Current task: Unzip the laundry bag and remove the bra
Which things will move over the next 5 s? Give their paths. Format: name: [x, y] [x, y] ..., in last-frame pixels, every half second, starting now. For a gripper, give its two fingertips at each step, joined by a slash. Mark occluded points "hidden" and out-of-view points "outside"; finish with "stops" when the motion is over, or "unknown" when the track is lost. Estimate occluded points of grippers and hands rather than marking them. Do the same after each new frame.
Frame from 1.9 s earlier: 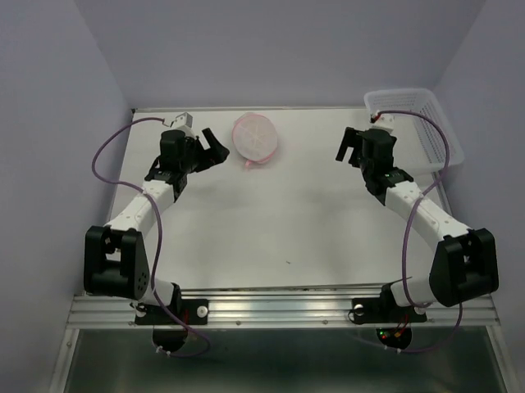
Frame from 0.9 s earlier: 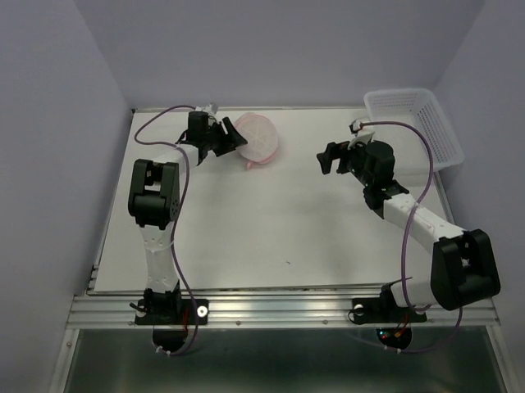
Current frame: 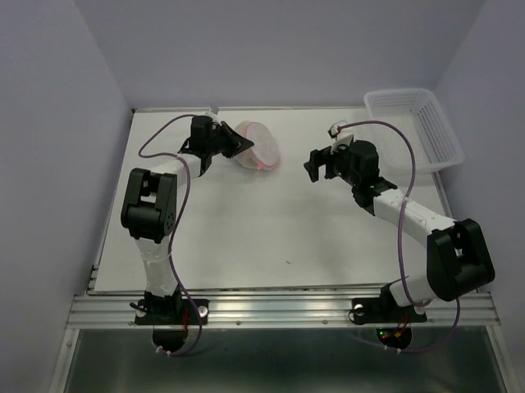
white mesh laundry bag with pink trim: [257, 146] [259, 159] [260, 162] [260, 165] [261, 165] [262, 168] stops
beige bra: [253, 151] [256, 167] [257, 170] [258, 173] [259, 174] stops
robot's left gripper: [253, 144]/[253, 144] [256, 153]/[256, 153] [261, 157]/[261, 157] [261, 157]/[261, 157] [262, 159]/[262, 159] [261, 160]/[261, 160] stops
robot's right gripper: [303, 164]/[325, 153] [279, 181]/[302, 170] [282, 184]/[298, 176] [274, 185]/[287, 177] [277, 176]/[281, 174] [280, 177]/[280, 177] [277, 183]/[279, 182] [271, 182]/[273, 180] [276, 180]/[276, 180] [283, 180]/[284, 179] [286, 179]/[288, 178]

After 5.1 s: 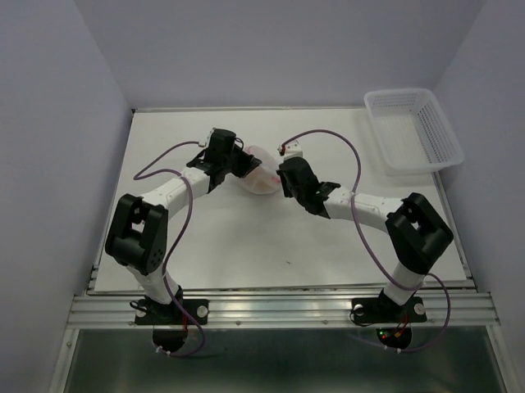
robot's left gripper: [260, 162]/[260, 162] [260, 162]/[260, 162] [261, 162]/[261, 162] [261, 161]/[261, 161] [262, 161]/[262, 161] [262, 161]/[262, 161] [258, 161]/[258, 161] [256, 157]/[256, 157] [254, 155]/[254, 155] [247, 156]/[263, 146] [245, 179]/[262, 167]
robot's right gripper: [287, 180]/[288, 180] [279, 186]/[285, 183] [273, 189]/[280, 186] [272, 191]/[279, 189] [272, 183]/[277, 181] [276, 179]/[276, 179] [283, 179]/[283, 179] [282, 187]/[282, 187] [288, 186]/[288, 186] [280, 191]/[280, 191] [266, 186]/[266, 186]

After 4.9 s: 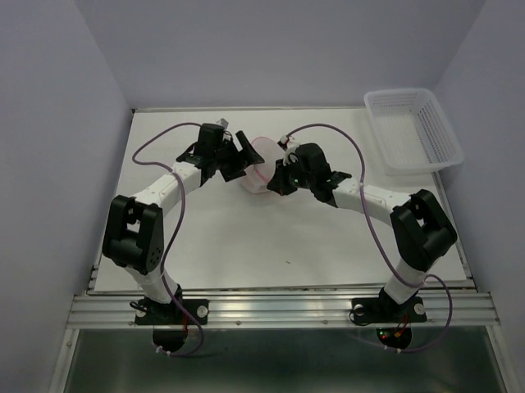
white mesh laundry bag with pink trim: [262, 165] [263, 166] [258, 166] [256, 164] [262, 157] [277, 167] [284, 175] [284, 175] [277, 175] [275, 169] [278, 164]
beige bra: [258, 174] [259, 175] [256, 176] [254, 174] [260, 170] [275, 179] [283, 187] [283, 187] [275, 186] [273, 181] [275, 178]
robot's left gripper: [245, 172]/[263, 160] [260, 176]/[266, 171] [262, 169]/[262, 169] [258, 160]/[258, 160] [256, 151]/[256, 151] [258, 146]/[260, 145] [243, 160]/[260, 152] [265, 174]/[276, 168] [274, 167]/[274, 167] [262, 153]/[262, 153] [261, 153]/[261, 153]
robot's right gripper: [266, 187]/[266, 187] [263, 190]/[263, 190] [268, 186]/[268, 186] [277, 170]/[277, 170] [292, 167]/[292, 167] [280, 176]/[280, 176] [274, 187]/[274, 187] [271, 189]/[271, 189] [278, 188]/[278, 188] [305, 177]/[305, 177] [307, 170]/[307, 170]

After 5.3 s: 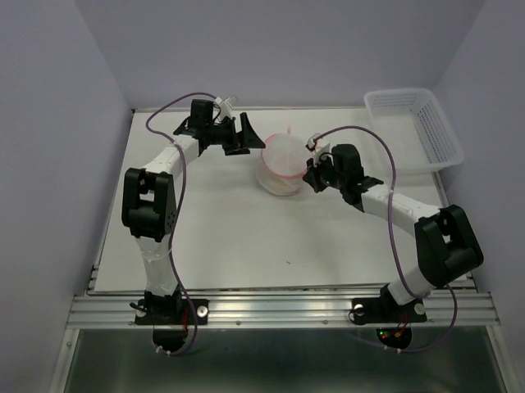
white mesh laundry bag with pink trim: [283, 164] [281, 169] [279, 174] [277, 174] [277, 172] [280, 171] [290, 167] [293, 170] [293, 179] [287, 181] [288, 179]
beige bra: [280, 178] [279, 183] [278, 188] [276, 187] [276, 187] [279, 188] [289, 186] [293, 188] [291, 193] stops
robot's left gripper: [251, 152]/[266, 146] [251, 184]/[266, 176] [268, 183]/[279, 175] [278, 176]/[278, 176] [271, 169]/[271, 169] [277, 175]/[277, 175] [284, 178]/[284, 178] [281, 178]/[283, 178] [269, 184]/[283, 179] [229, 174]/[244, 164] [200, 187]/[214, 174]
robot's right gripper: [301, 178]/[301, 178] [278, 191]/[278, 191] [271, 188]/[271, 188] [274, 189]/[274, 189] [296, 183]/[296, 183] [306, 176]/[306, 176] [314, 165]/[314, 165] [319, 172]/[320, 172] [323, 180]/[343, 170] [296, 159]/[321, 144] [265, 197]/[269, 171]

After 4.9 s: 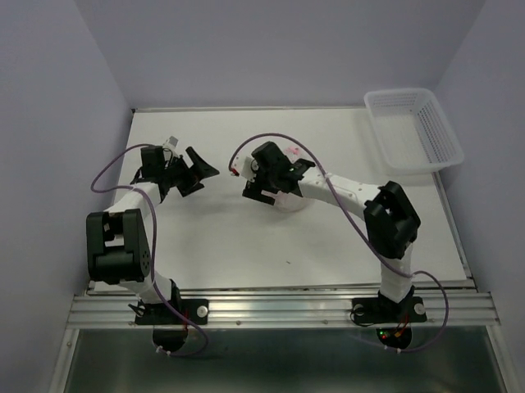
white mesh laundry bag with pink trim: [288, 179] [289, 179] [291, 179] [284, 186] [274, 191] [275, 189] [276, 187] [278, 179] [281, 163] [281, 174] [284, 180]
beige bra: [290, 192] [290, 192] [290, 192] [284, 197] [275, 206] [275, 208] [277, 207] [275, 196] [267, 175] [262, 177] [261, 176]
robot's left gripper: [204, 185]/[218, 172] [199, 190]/[213, 176] [200, 190]/[214, 176] [205, 189]/[218, 176] [241, 178]/[255, 169] [255, 198]/[269, 194] [261, 207]/[264, 206] [254, 178]/[254, 178] [248, 149]/[248, 149] [253, 159]/[253, 159] [258, 156]/[258, 156]
robot's right gripper: [264, 193]/[271, 168] [265, 188]/[266, 163] [263, 168]/[263, 166] [263, 151]/[263, 151] [275, 153]/[275, 153] [277, 143]/[277, 143] [278, 140]/[278, 140] [296, 138]/[296, 138] [332, 140]/[333, 141] [327, 157]/[346, 167] [276, 158]/[299, 152]

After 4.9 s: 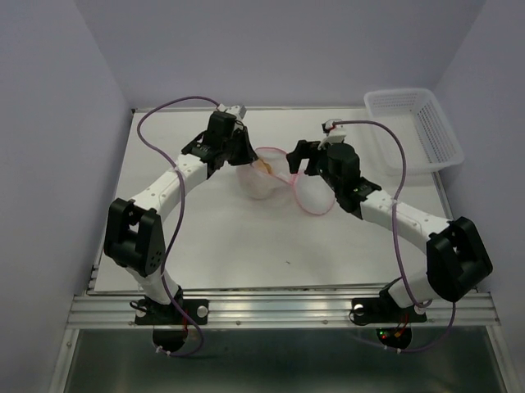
white mesh laundry bag with pink trim: [285, 179] [284, 182] [285, 184] [284, 183] [286, 185] [285, 187] [286, 187] [290, 188] [290, 191] [289, 189] [278, 171]
beige bra: [262, 176] [260, 174] [260, 173] [259, 170] [263, 172] [263, 176] [263, 177] [266, 179] [267, 180] [267, 178] [271, 170]
robot's right gripper: [287, 155]/[311, 152] [256, 181]/[272, 172] [250, 180]/[266, 174] [256, 174]/[258, 173] [265, 172]/[265, 172] [259, 185]/[275, 173] [272, 167]/[292, 162] [261, 173]/[279, 172] [254, 184]/[271, 181] [266, 179]/[267, 179] [269, 167]/[270, 166]

